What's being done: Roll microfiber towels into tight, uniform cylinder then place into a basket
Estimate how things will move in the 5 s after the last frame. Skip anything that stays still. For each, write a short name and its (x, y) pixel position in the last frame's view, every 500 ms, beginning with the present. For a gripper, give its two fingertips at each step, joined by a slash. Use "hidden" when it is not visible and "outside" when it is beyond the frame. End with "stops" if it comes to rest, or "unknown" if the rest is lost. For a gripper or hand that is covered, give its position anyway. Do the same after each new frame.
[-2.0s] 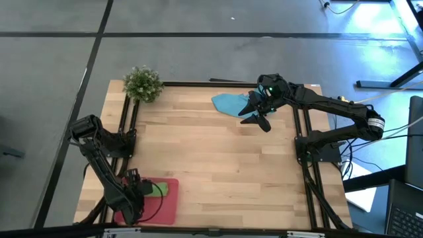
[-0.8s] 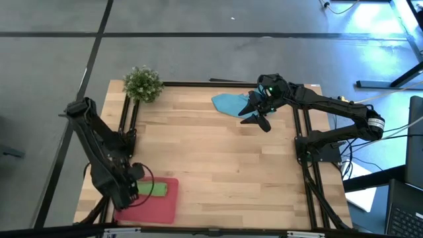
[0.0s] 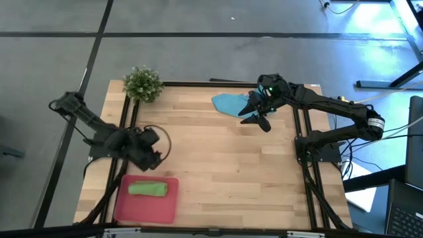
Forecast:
blue microfiber towel: (242, 105) (242, 105) (242, 105) (242, 105) (242, 105) (242, 105) (241, 106) (236, 111) (231, 116) (227, 120) (227, 120)
robot's left gripper: (153, 143)/(161, 154) (185, 127)/(192, 138) (194, 119)/(202, 128) (193, 110)/(200, 121) (193, 109)/(199, 120) (193, 109)/(199, 120) (193, 109)/(199, 120) (192, 106)/(199, 117) (194, 108)/(200, 119) (210, 117)/(213, 129) (227, 125)/(225, 136)
robot's right gripper: (241, 123)/(238, 115) (241, 123)/(238, 115) (239, 117)/(239, 110) (245, 109)/(251, 106) (248, 108)/(255, 105) (250, 110)/(256, 106) (253, 107)/(253, 107) (246, 92)/(246, 92) (234, 120)/(234, 120) stops

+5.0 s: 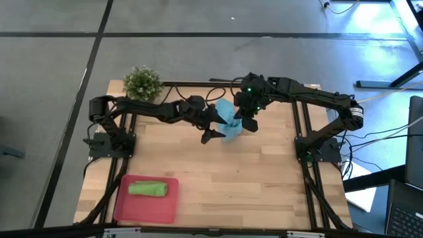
blue microfiber towel: (227, 120) (228, 120) (228, 120) (228, 120) (228, 120) (228, 120) (222, 121) (212, 114) (209, 109) (217, 111) (225, 112)
robot's left gripper: (227, 125)/(225, 136) (229, 130)/(226, 142) (230, 129)/(228, 141) (230, 135)/(229, 146) (230, 130)/(230, 138) (230, 139)/(230, 139) (220, 132)/(220, 132) (201, 109)/(201, 109) (196, 86)/(196, 86) (201, 94)/(201, 94) (199, 95)/(199, 95)
robot's right gripper: (235, 118)/(235, 118) (235, 116)/(235, 115) (235, 116)/(235, 115) (235, 116)/(235, 115) (235, 116)/(235, 115) (235, 116)/(235, 115) (241, 111)/(241, 111) (230, 95)/(230, 95) (233, 75)/(233, 75) (233, 85)/(233, 84) (220, 114)/(220, 114)

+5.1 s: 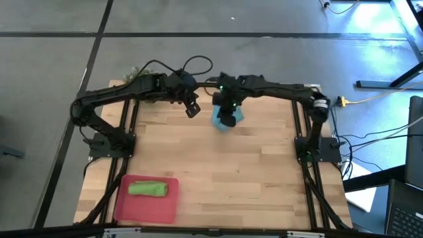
blue microfiber towel: (227, 112) (225, 116) (223, 119) (223, 119) (223, 119) (223, 119) (223, 119) (223, 119) (223, 119) (222, 119) (219, 119)
robot's left gripper: (198, 97)/(198, 97) (194, 102)/(194, 102) (194, 102)/(194, 102) (194, 103)/(194, 103) (194, 103)/(194, 103) (194, 105)/(194, 105) (194, 105)/(194, 105) (194, 105)/(194, 105) (194, 105)/(194, 105) (193, 107)/(193, 107) (194, 110)/(195, 111)
robot's right gripper: (217, 118)/(217, 117) (215, 130)/(215, 129) (215, 130)/(216, 125) (235, 113)/(238, 109) (240, 113)/(243, 110) (238, 114)/(241, 111) (237, 115)/(240, 113) (241, 118)/(244, 115) (240, 119)/(242, 118) (239, 116)/(239, 116) (236, 108)/(236, 108)

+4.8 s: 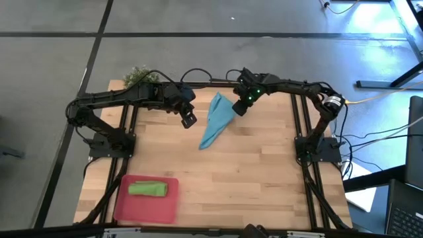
blue microfiber towel: (219, 119) (219, 119) (219, 119) (219, 119) (219, 119) (219, 119) (219, 119) (218, 118) (217, 118) (216, 112) (214, 99)
robot's left gripper: (193, 108)/(193, 108) (197, 115)/(199, 118) (200, 138)/(203, 140) (198, 146)/(201, 149) (200, 146)/(202, 149) (198, 144)/(200, 146) (196, 145)/(199, 147) (195, 144)/(197, 146) (194, 146)/(195, 147) (191, 137)/(191, 137) (182, 106)/(182, 106)
robot's right gripper: (236, 110)/(236, 109) (236, 109)/(236, 109) (236, 109)/(236, 109) (236, 110)/(236, 110) (236, 111)/(236, 111) (236, 111)/(236, 111) (236, 111)/(236, 111) (236, 111)/(236, 111) (236, 111)/(236, 111) (235, 102)/(235, 102) (234, 78)/(234, 78)

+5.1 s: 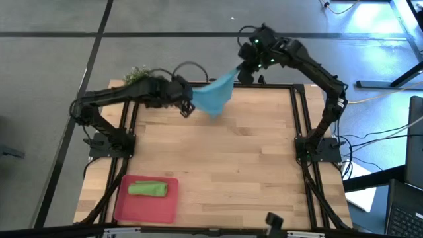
blue microfiber towel: (213, 96) (209, 79) (212, 78) (214, 90) (215, 105) (213, 123) (210, 128) (209, 129) (208, 127) (207, 125) (207, 124)
robot's left gripper: (182, 96)/(182, 96) (175, 68)/(175, 68) (177, 60)/(177, 60) (183, 65)/(183, 65) (186, 102)/(186, 102) (190, 139)/(190, 139) (187, 149)/(187, 149) (182, 140)/(182, 140) (178, 131)/(178, 131) (181, 122)/(181, 122) (180, 119)/(180, 119)
robot's right gripper: (237, 70)/(237, 70) (245, 55)/(245, 54) (245, 52)/(245, 52) (250, 58)/(250, 58) (248, 88)/(248, 88) (249, 119)/(249, 119) (242, 128)/(242, 128) (233, 120)/(233, 120) (227, 111)/(227, 111) (229, 102)/(229, 102) (228, 102)/(229, 102)

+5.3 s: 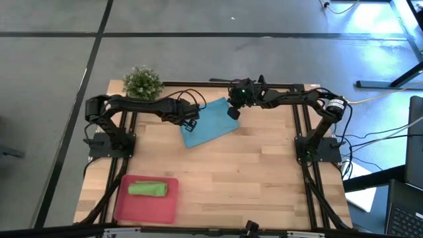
blue microfiber towel: (207, 123) (206, 123) (206, 122) (206, 122) (206, 123) (207, 127) (207, 130) stops
robot's left gripper: (181, 118)/(181, 118) (180, 118)/(180, 118) (178, 116)/(181, 118) (183, 117)/(185, 119) (183, 123)/(186, 125) (188, 136)/(191, 139) (187, 132)/(190, 134) (185, 129)/(188, 131) (186, 135)/(188, 137) (186, 140)/(189, 142) (187, 142)/(190, 144)
robot's right gripper: (227, 101)/(227, 100) (226, 102)/(228, 98) (225, 103)/(228, 97) (228, 127)/(229, 121) (230, 126)/(233, 120) (229, 119)/(232, 113) (229, 114)/(231, 109) (230, 128)/(232, 123) (229, 122)/(231, 116) (226, 127)/(228, 122) (228, 127)/(230, 121)

